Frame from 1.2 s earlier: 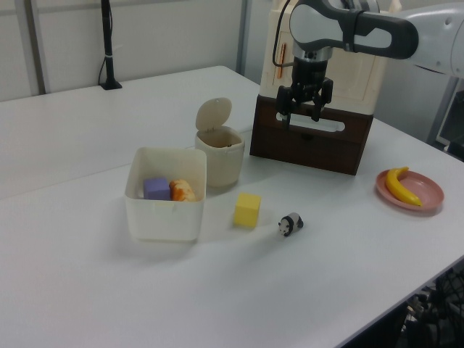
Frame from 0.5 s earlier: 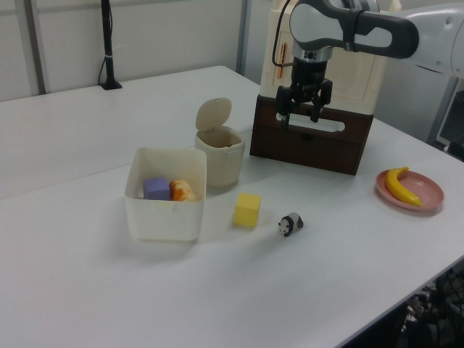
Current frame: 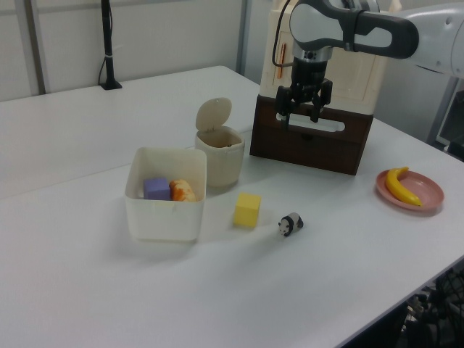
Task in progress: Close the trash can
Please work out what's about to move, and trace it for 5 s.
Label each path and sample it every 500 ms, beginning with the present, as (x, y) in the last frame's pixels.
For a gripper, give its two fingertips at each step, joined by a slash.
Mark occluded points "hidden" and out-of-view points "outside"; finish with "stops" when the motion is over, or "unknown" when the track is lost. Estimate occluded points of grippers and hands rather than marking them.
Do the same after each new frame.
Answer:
cream trash can lid: (214, 115) (214, 115) (214, 115) (214, 115) (214, 115) (214, 115) (215, 117) (218, 124) (220, 138) stops
gripper: (313, 121)/(285, 128) (311, 123)/(286, 129) (287, 123)/(285, 123) (260, 96)/(260, 96) (228, 83)/(228, 83) (223, 87)/(222, 87) (219, 95)/(219, 95) (223, 118)/(223, 118) (221, 137)/(221, 137) (221, 134)/(219, 134) (256, 122)/(237, 124)

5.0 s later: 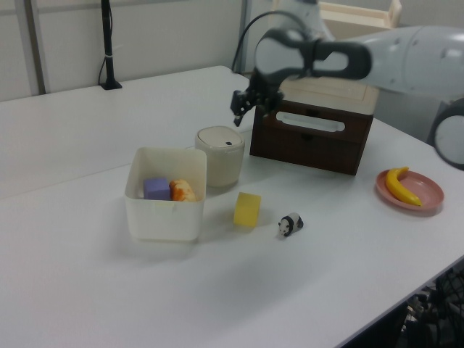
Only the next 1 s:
gripper: (256, 122)/(237, 124) (298, 124)/(270, 129) (308, 122)/(280, 130)

